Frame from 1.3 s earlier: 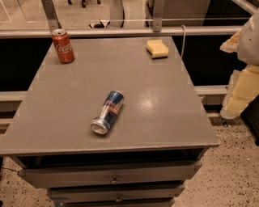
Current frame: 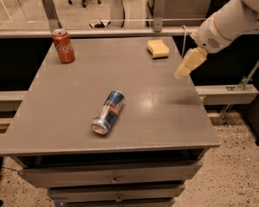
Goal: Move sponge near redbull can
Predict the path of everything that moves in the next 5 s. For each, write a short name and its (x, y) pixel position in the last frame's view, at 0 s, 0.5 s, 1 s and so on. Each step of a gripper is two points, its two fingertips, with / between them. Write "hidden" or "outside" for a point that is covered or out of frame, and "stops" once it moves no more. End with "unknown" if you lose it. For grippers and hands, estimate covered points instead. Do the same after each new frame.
yellow sponge: (157, 49) (157, 49) (157, 49) (158, 49) (158, 48) (156, 50) (154, 50) (151, 50) (147, 57) (149, 74) (147, 90)
robot gripper: (176, 76)/(191, 36) (168, 63)/(182, 40) (159, 55)/(172, 42) (154, 52)/(164, 42) (154, 53)/(160, 43) (154, 55)/(158, 46) (153, 55)/(156, 46) (152, 55)/(154, 45) (151, 62)/(153, 52) (156, 80)/(155, 67) (155, 96)/(153, 82)

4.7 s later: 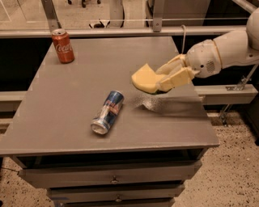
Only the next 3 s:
yellow sponge: (150, 80) (146, 95) (142, 110) (140, 114) (142, 114) (144, 116) (144, 116)
robot gripper: (157, 86)/(156, 72) (154, 101)/(152, 87) (151, 116)/(148, 101) (149, 120)/(145, 104) (154, 125)/(147, 98) (164, 128)/(155, 89) (181, 118)/(173, 75)

